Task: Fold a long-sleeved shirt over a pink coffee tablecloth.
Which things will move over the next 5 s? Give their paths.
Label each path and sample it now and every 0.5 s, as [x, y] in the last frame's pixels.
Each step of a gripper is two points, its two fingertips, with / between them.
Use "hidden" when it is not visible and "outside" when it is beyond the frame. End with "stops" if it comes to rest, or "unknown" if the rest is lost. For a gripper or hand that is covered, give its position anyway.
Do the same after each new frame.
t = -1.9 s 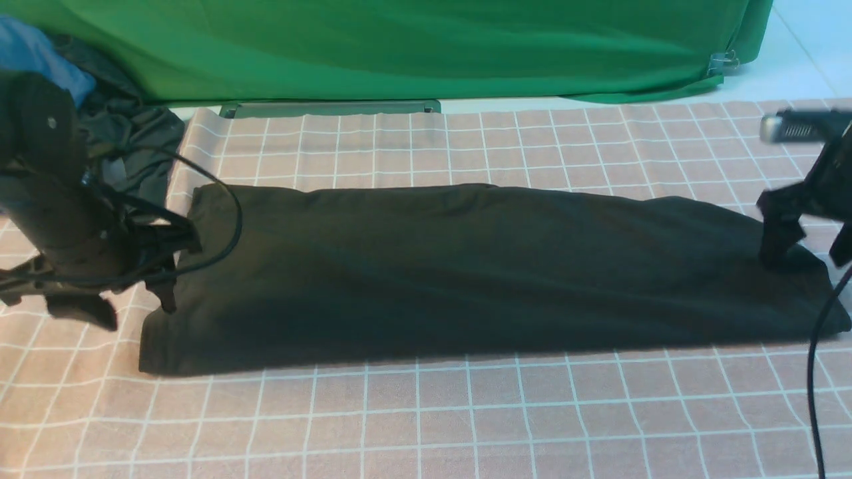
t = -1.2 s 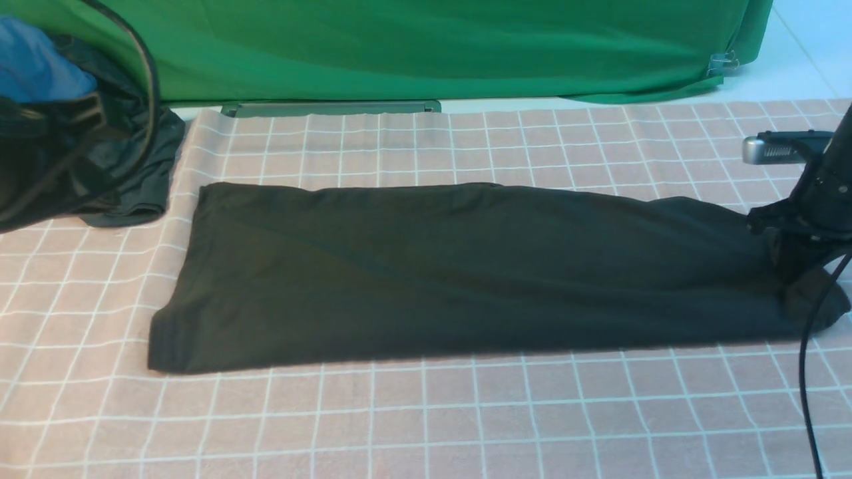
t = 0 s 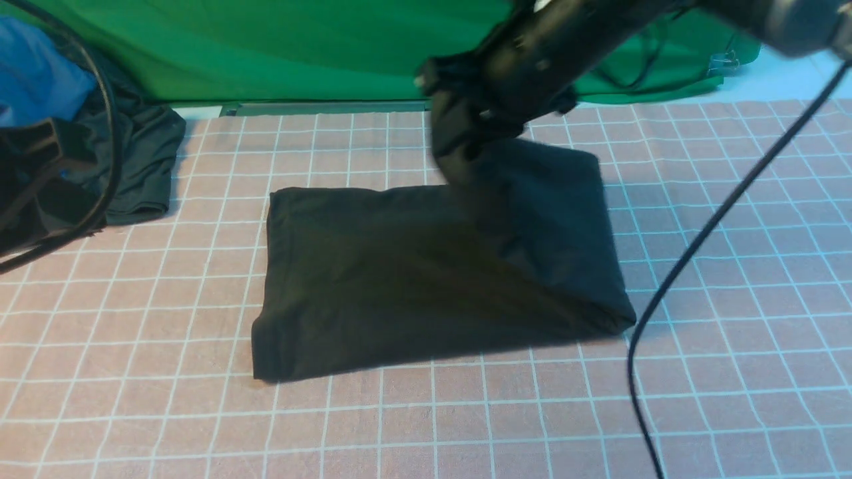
dark long-sleeved shirt: [445, 259] [421, 269] [402, 279] [401, 280] [403, 279] [407, 282] [408, 284] [411, 289] stops
robot's left gripper: [81, 214]/[83, 213] [83, 216]/[84, 215] [101, 255]/[102, 254] [194, 227]/[196, 227] [319, 251]/[320, 251] [312, 313]/[313, 312] [297, 272]/[298, 271] [275, 323]/[276, 323] [293, 306]/[295, 305] [388, 237]/[389, 237] [363, 293]/[364, 293]
robot's right gripper: [426, 139]/[435, 141] [287, 226]/[297, 227] [252, 212]/[294, 215] [488, 114]/[492, 113] [497, 234]/[500, 233] [528, 303]/[531, 302] [531, 269]/[534, 268] [557, 346]/[560, 345] [573, 288]/[575, 286] [538, 322]/[540, 321] [531, 373]/[534, 372]

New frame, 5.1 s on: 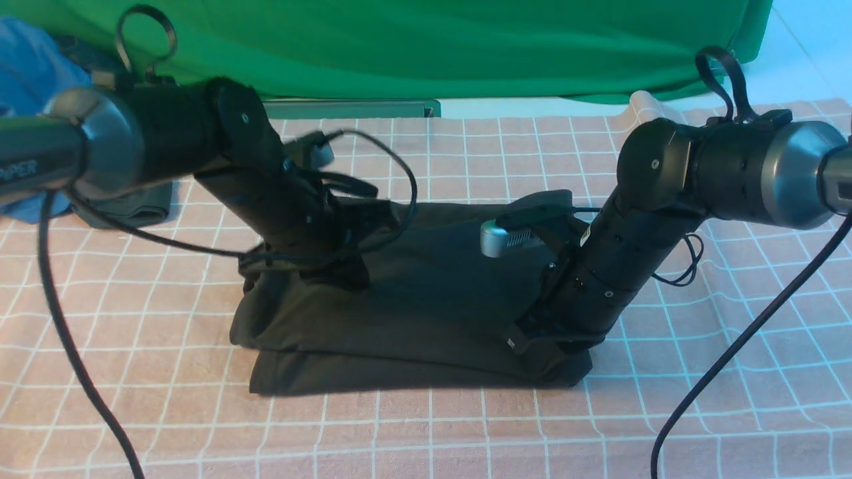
robot's left gripper: [362, 281]/[363, 280] [334, 281]/[335, 281] [289, 175]/[290, 174] [90, 199]/[92, 198] [13, 307]/[14, 307] [9, 306]/[10, 306] [7, 314]/[9, 314] [44, 407]/[46, 406] stops
robot's right gripper: [531, 370]/[534, 369] [566, 363]/[568, 362] [676, 192]/[680, 191] outside outside outside outside outside outside outside outside

